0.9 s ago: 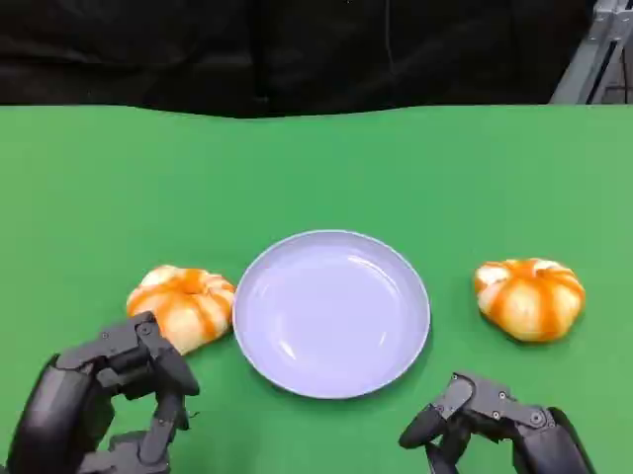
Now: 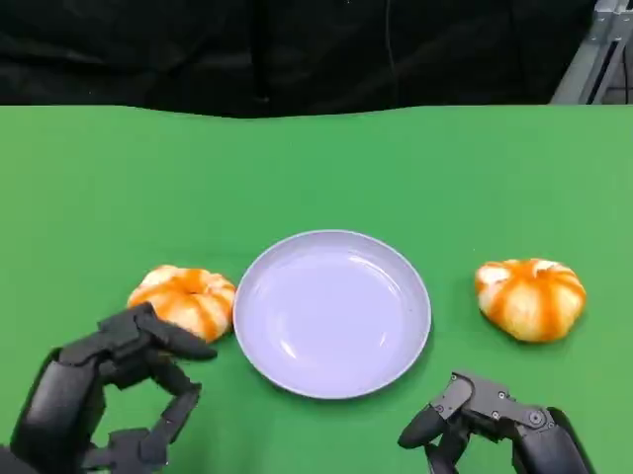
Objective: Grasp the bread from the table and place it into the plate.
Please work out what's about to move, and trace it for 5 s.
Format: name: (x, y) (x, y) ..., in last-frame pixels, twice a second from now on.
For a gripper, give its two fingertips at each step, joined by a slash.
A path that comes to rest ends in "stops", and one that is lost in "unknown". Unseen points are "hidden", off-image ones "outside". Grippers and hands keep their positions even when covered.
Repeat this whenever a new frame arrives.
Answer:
orange striped bread roll: (182, 309) (182, 309) (182, 309) (181, 307) (196, 285) (228, 247) (276, 248) (312, 281) (324, 305) (327, 311) (327, 311)
left gripper: (196, 387)/(214, 354) (190, 383)/(216, 294) (190, 359)/(208, 269) (178, 346)/(201, 280) (187, 324)/(215, 266) (223, 291)/(244, 228) (275, 294)/(292, 227) (299, 326)/(329, 256) (299, 345)/(344, 269) (293, 342)/(350, 265) (244, 316)/(295, 286)
right gripper: (429, 445)/(402, 442) (421, 440)/(394, 437) (415, 439)/(388, 437) (414, 442)/(387, 439) (412, 444)/(385, 442) (409, 444)/(383, 442) (408, 444)/(381, 442) (406, 446)/(379, 444) stops

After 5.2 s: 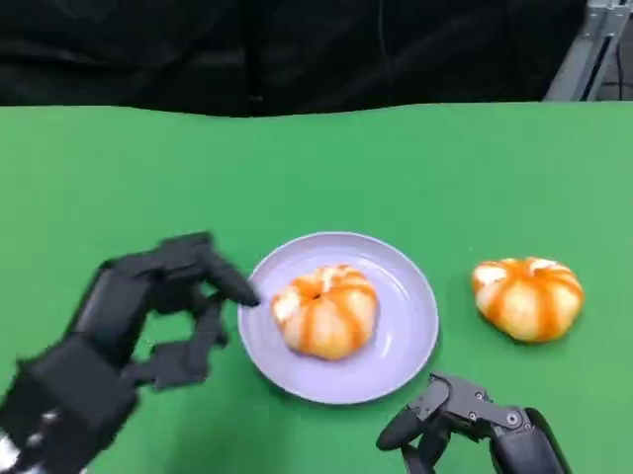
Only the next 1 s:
left gripper: (216, 302)/(257, 301) (177, 384)/(207, 383) (190, 403)/(216, 401)
right gripper: (405, 447)/(380, 444) (433, 447)/(408, 444) (449, 443)/(423, 438)

